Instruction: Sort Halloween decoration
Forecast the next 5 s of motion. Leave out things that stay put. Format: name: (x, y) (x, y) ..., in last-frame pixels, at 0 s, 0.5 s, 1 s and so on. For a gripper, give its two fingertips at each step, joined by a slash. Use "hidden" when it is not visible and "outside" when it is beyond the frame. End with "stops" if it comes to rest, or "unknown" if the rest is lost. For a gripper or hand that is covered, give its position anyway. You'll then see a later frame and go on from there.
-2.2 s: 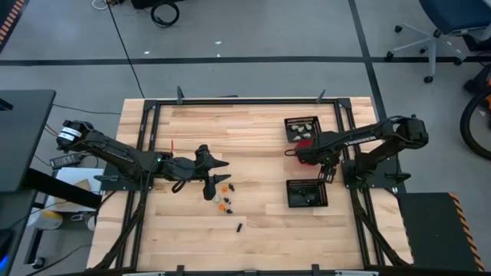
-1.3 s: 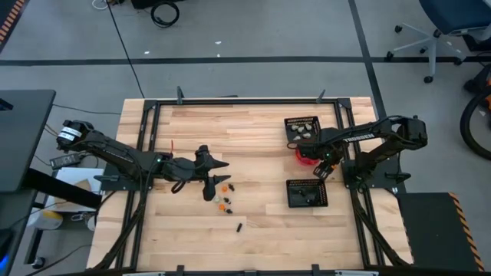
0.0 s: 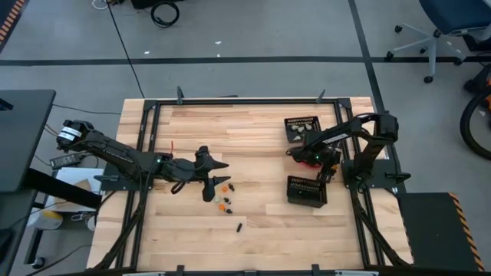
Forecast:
robot's right gripper: (336, 172)/(339, 164) (335, 172)/(337, 165) (335, 170)/(337, 166) (336, 171)/(337, 168) (336, 170)/(337, 168) (331, 167)/(332, 164) (330, 162)/(331, 160) (320, 156)/(321, 154) (319, 156)/(320, 153) stops

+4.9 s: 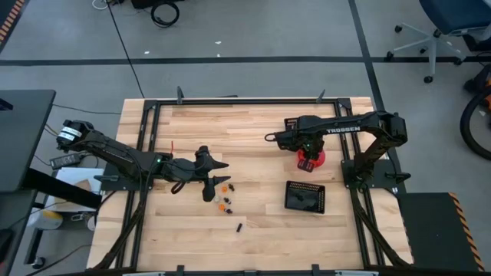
robot's left gripper: (228, 167)/(230, 176) (228, 167)/(230, 176) (227, 169)/(229, 178) (223, 179)/(224, 187) stops
robot's right gripper: (316, 156)/(317, 153) (313, 157)/(315, 152) (280, 172)/(281, 167) (256, 207)/(255, 202) (243, 234)/(239, 228) (240, 234)/(236, 226) (243, 232)/(239, 226) (241, 229)/(241, 228) (241, 229)/(241, 228) (242, 227)/(241, 226) (241, 223)/(240, 222)

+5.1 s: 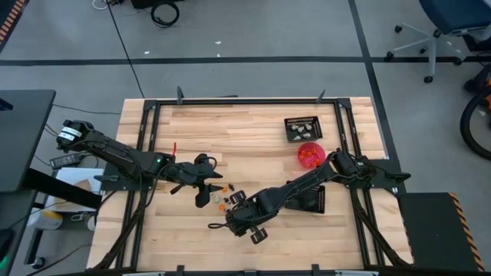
robot's right gripper: (242, 223)/(241, 221) (246, 216)/(245, 215) (255, 212)/(254, 210) (258, 210)/(257, 208) (263, 203)/(262, 201) (269, 195)/(268, 193) (278, 189)/(277, 187) (284, 191)/(284, 188) (302, 184)/(302, 181) (309, 186)/(309, 184) (307, 193)/(307, 191)

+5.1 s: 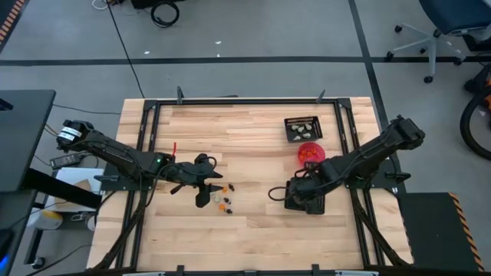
robot's left gripper: (222, 179)/(223, 187) (222, 179)/(223, 187) (222, 179)/(223, 187) (222, 179)/(223, 187) (222, 179)/(223, 187) (222, 179)/(223, 187) (222, 178)/(223, 186) (220, 177)/(221, 186) (207, 177)/(209, 185) stops
robot's right gripper: (307, 194)/(307, 192) (305, 197)/(305, 196) (306, 198)/(306, 196) (305, 199)/(305, 195) (305, 200)/(305, 194) (305, 198)/(306, 192) (293, 193)/(293, 187) (261, 199)/(260, 192) (230, 195)/(229, 187) (229, 189)/(229, 182) (234, 193)/(234, 187)

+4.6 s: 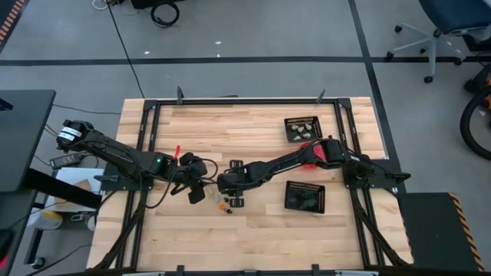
robot's right gripper: (230, 189)/(230, 182) (234, 192)/(234, 188) (234, 192)/(234, 190) (236, 191)/(235, 189) (237, 191)/(237, 189) (237, 186)/(237, 184) (243, 180)/(242, 177) (247, 176)/(246, 174) (263, 174)/(263, 171) (282, 182)/(282, 179) (292, 190)/(292, 187)

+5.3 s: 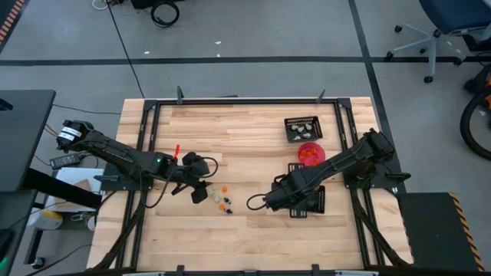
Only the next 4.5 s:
robot's right gripper: (296, 193)/(296, 190) (297, 195)/(297, 193) (297, 198)/(297, 195) (297, 199)/(298, 193) (288, 192)/(289, 185) (260, 197)/(261, 189) (233, 199)/(233, 191) (225, 193)/(225, 186) stops

